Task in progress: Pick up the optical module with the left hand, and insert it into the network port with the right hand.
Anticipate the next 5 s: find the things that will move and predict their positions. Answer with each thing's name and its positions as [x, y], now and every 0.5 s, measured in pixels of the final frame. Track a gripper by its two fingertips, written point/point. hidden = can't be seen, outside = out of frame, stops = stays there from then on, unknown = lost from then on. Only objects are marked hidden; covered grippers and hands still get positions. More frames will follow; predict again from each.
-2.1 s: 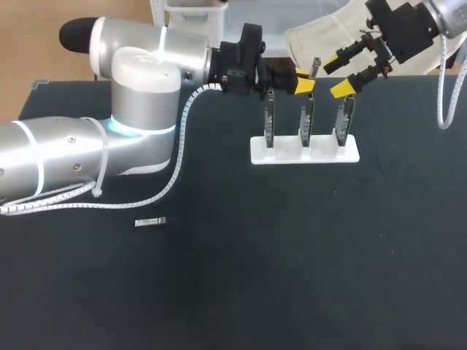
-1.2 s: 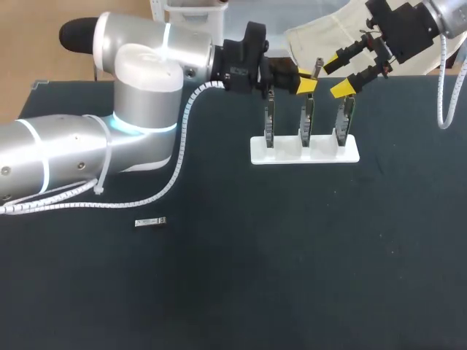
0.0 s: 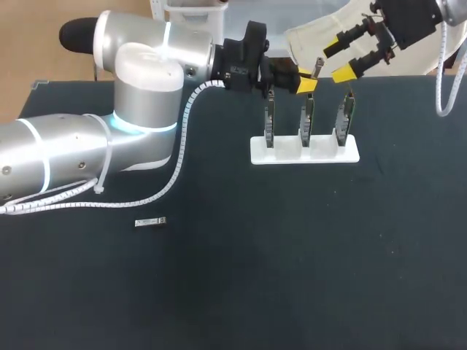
robot's left gripper: [313, 80]/[314, 84] [313, 80]/[314, 84] [313, 80]/[314, 84] [313, 80]/[314, 84] [313, 80]/[314, 84] [313, 80]/[314, 84] [312, 74]/[316, 90] [311, 68]/[316, 94] [301, 67]/[307, 94] [297, 72]/[303, 99] [297, 73]/[303, 100]
robot's right gripper: [333, 77]/[325, 55] [325, 73]/[315, 52] [323, 75]/[314, 54] [320, 76]/[312, 55] [318, 72]/[313, 59] [316, 67]/[315, 64] stops

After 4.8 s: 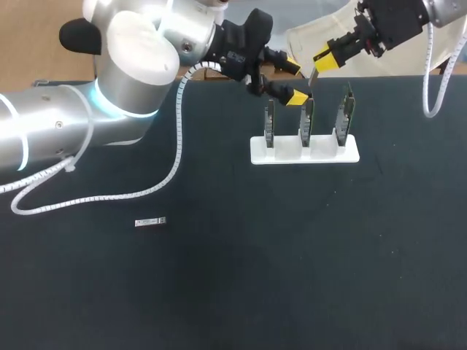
small silver optical module: [315, 73] [315, 73] [316, 73] [315, 74] [312, 77] [311, 78] [310, 79] [312, 81] stops
robot's right gripper: [316, 66]/[315, 63] [316, 66]/[315, 62] [317, 66]/[315, 62] [316, 67]/[315, 63] [313, 72]/[312, 68] [310, 72]/[308, 68] [311, 74]/[309, 70] [314, 74]/[312, 70] [313, 78]/[311, 74] stops

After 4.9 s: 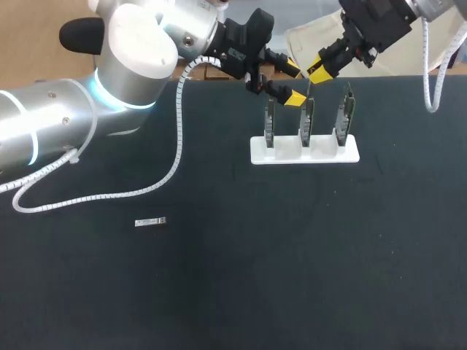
robot's right gripper: [311, 78]/[310, 74] [311, 78]/[310, 74] [311, 79]/[310, 75] [311, 81]/[309, 77] [310, 84]/[309, 80] [310, 86]/[308, 81] [309, 87]/[308, 83] [312, 89]/[307, 71] [328, 86]/[321, 60] [332, 83]/[327, 57] [329, 71]/[327, 62]

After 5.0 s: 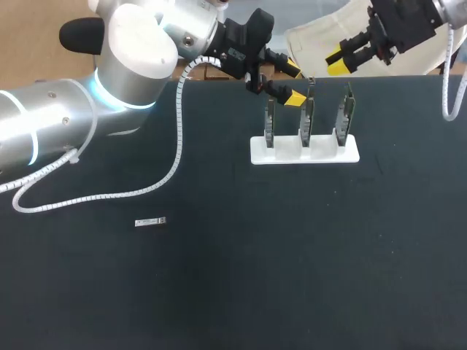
small silver optical module: [310, 90] [310, 90] [310, 90] [310, 94] [310, 98] stops
robot's right gripper: [329, 71]/[327, 62] [318, 66]/[318, 66] [310, 71]/[310, 71] [308, 77]/[308, 76] [308, 82]/[308, 82] [307, 85]/[307, 85] [307, 87]/[306, 87] [306, 88]/[306, 88] [307, 90]/[307, 90] [305, 86]/[305, 86] [325, 61]/[325, 61]

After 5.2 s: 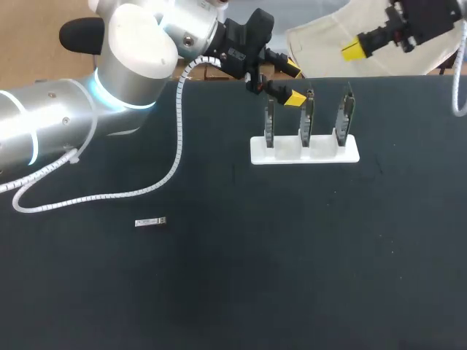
robot's left gripper: [298, 74]/[302, 100] [298, 74]/[302, 100] [298, 74]/[302, 100] [298, 74]/[302, 100] [298, 74]/[302, 100] [298, 74]/[302, 100] [301, 65]/[304, 93] [286, 26]/[289, 58] [225, 25]/[229, 61] [173, 39]/[178, 79] [176, 53]/[181, 97]
robot's right gripper: [342, 56]/[342, 56] [373, 67]/[373, 67] [377, 76]/[377, 75] [373, 79]/[373, 78] [374, 80]/[373, 77] [378, 88]/[369, 71] stops

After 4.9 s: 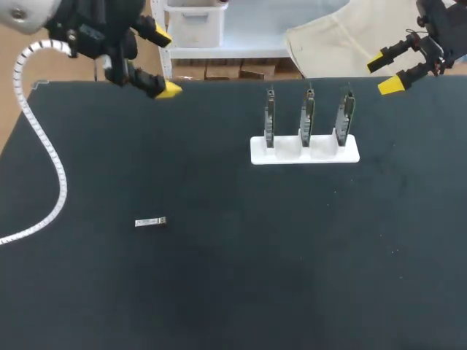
robot's left gripper: [167, 43]/[174, 86] [161, 96]/[167, 136] [127, 151]/[133, 194] [127, 178]/[128, 220] [130, 191]/[132, 232] [127, 202]/[128, 243] [132, 201]/[133, 240] [135, 204]/[137, 242] [139, 209]/[142, 246] stops

